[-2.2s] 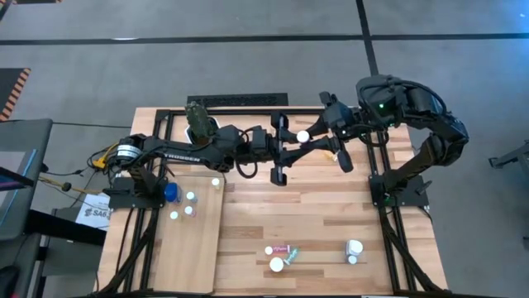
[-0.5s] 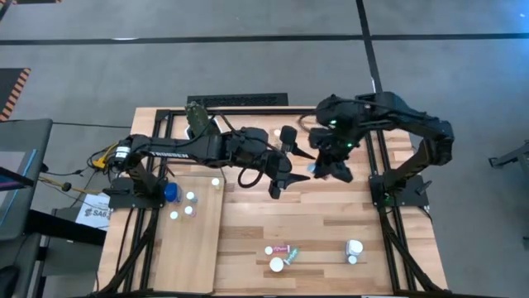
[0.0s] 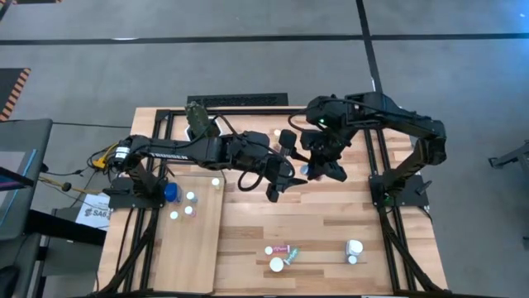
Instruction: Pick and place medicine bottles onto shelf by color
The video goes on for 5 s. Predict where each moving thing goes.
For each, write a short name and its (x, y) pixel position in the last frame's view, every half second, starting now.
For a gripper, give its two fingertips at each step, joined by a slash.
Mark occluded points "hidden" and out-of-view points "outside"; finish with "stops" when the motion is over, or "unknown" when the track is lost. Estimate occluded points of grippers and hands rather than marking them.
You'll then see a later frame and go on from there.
maroon bottle with white cap: (312, 173) (312, 174) (312, 174) (298, 176) (277, 180) hidden hidden hidden hidden hidden hidden
robot's left gripper: (312, 162)/(307, 179) (310, 168)/(308, 174) (311, 167)/(309, 174) (305, 169)/(304, 175) (249, 187)/(249, 193) (211, 188)/(212, 194) (200, 186)/(202, 191) (203, 186)/(204, 191) stops
robot's right gripper: (309, 180)/(307, 175) (309, 179)/(308, 174) (311, 181)/(309, 172) (329, 163)/(325, 149) (347, 148)/(345, 132) (345, 151)/(343, 135) (338, 156)/(337, 141) (334, 153)/(334, 139) (334, 153)/(334, 139) (334, 153)/(334, 139) (333, 146)/(334, 132)

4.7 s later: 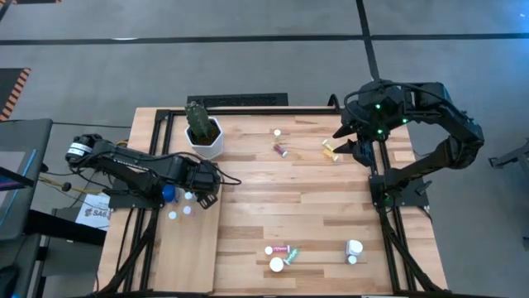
robot's left gripper: (203, 185)/(206, 189) (201, 185)/(205, 189) (200, 188)/(205, 190) (201, 189)/(205, 192) (199, 188)/(206, 192) (196, 182)/(204, 188) (213, 177)/(222, 183) (222, 166)/(230, 173) (215, 160)/(223, 168) (203, 146)/(212, 154) (202, 141)/(211, 148)
robot's right gripper: (333, 152)/(334, 137) (333, 143)/(335, 130) (333, 142)/(335, 128) (333, 143)/(335, 129) (335, 144)/(337, 130) (338, 146)/(339, 132) (340, 147)/(344, 134) (312, 138)/(318, 127) (284, 133)/(289, 122) (281, 140)/(286, 129) (282, 140)/(288, 130)

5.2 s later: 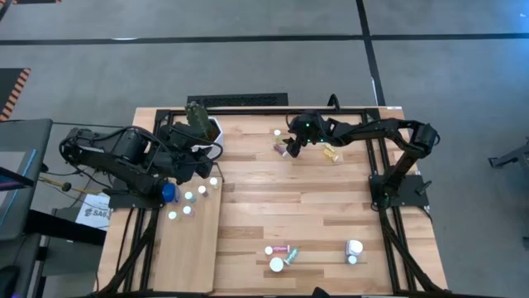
pale yellow bottle with white cap: (277, 135) (277, 135) (277, 135) (277, 134) (277, 134) (277, 133) (278, 133) (283, 130) (290, 126) (300, 137) (309, 148)
robot's left gripper: (202, 140)/(211, 147) (201, 139)/(211, 146) (201, 139)/(211, 146) (201, 139)/(211, 146) (201, 138)/(211, 146) (201, 139)/(211, 146) (201, 139)/(211, 146) (200, 139)/(210, 146) (219, 135)/(228, 144) (253, 143)/(260, 154) (295, 150)/(301, 164)
robot's right gripper: (282, 141)/(288, 133) (280, 147)/(285, 137) (277, 141)/(283, 132) (277, 138)/(283, 130) (273, 137)/(280, 129) (270, 135)/(276, 126) (273, 135)/(277, 128) (274, 135)/(277, 130) (283, 127)/(285, 122) (291, 140)/(293, 134) (301, 153)/(301, 147)

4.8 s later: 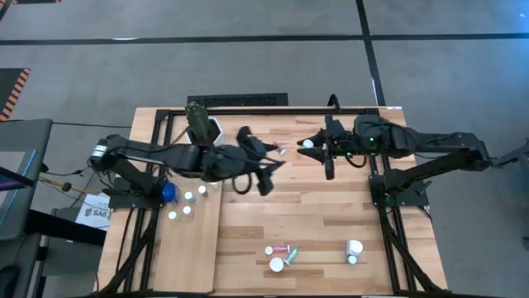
pale yellow bottle with white cap: (308, 146) (311, 151) (310, 153) (312, 155) (311, 149) (311, 143) (310, 143) (310, 143) (312, 142) (317, 140) (324, 150)
robot's left gripper: (280, 148)/(286, 161) (303, 149)/(308, 164) (308, 156)/(310, 164) (310, 158)/(311, 163) (314, 150)/(315, 155) (316, 144)/(317, 150) (316, 144)/(317, 150) (316, 144)/(317, 150) (316, 144)/(317, 151) (315, 142)/(316, 149) (310, 151)/(313, 161)
robot's right gripper: (298, 151)/(299, 144) (301, 158)/(300, 152) (300, 159)/(300, 152) (302, 163)/(301, 154) (316, 163)/(315, 148) (317, 157)/(315, 141) (307, 155)/(305, 138) (304, 151)/(303, 142) (304, 151)/(303, 143) (312, 148)/(311, 142) (325, 159)/(324, 154)

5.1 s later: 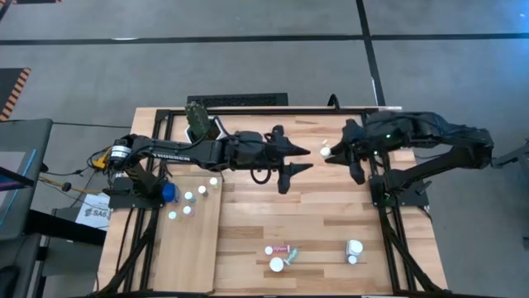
pale yellow bottle with white cap: (326, 153) (316, 173) (307, 171) (303, 171) (304, 171) (304, 171) (303, 168) (297, 166) (266, 169) (222, 181) (209, 197)
robot's left gripper: (310, 154)/(312, 166) (306, 155)/(308, 172) (300, 161)/(302, 176) (301, 162)/(302, 174) (301, 165)/(302, 171) (302, 166)/(302, 170) (302, 163)/(303, 168) (294, 165)/(295, 169) (260, 164)/(262, 168) (217, 179)/(220, 183) (205, 197)/(208, 199)
robot's right gripper: (326, 162)/(326, 157) (311, 180)/(311, 176) (302, 178)/(301, 174) (303, 179)/(302, 174) (303, 179)/(303, 174) (305, 180)/(304, 175) (315, 179)/(314, 166) (337, 169)/(335, 155) (344, 164)/(343, 150) (337, 167)/(336, 152) (335, 167)/(334, 153)

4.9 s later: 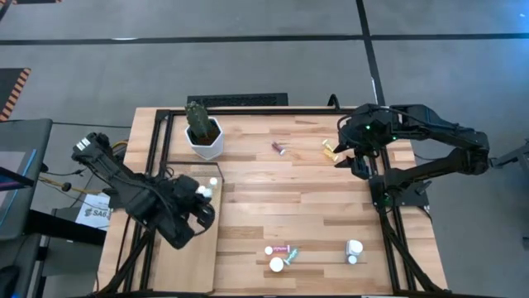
pale yellow bottle with white cap: (208, 195) (210, 204) (211, 204) (212, 208) (208, 203) (209, 202) hidden hidden hidden (209, 202) (209, 202)
robot's left gripper: (206, 195)/(210, 198) (210, 205)/(213, 208) (210, 202)/(213, 205) (212, 206)/(215, 209) (206, 203)/(209, 205) (205, 206)/(210, 208) (205, 204)/(213, 209) (223, 201)/(231, 207) (239, 163)/(248, 170) (246, 156)/(254, 165) (248, 162)/(254, 172)
robot's right gripper: (335, 167)/(334, 153) (335, 167)/(334, 153) (334, 167)/(334, 153) (334, 167)/(334, 153) (333, 167)/(333, 153) (333, 167)/(333, 153) (329, 165)/(329, 151) (330, 171)/(330, 157) (340, 180)/(346, 170) (351, 210)/(361, 204) (352, 245)/(365, 244)

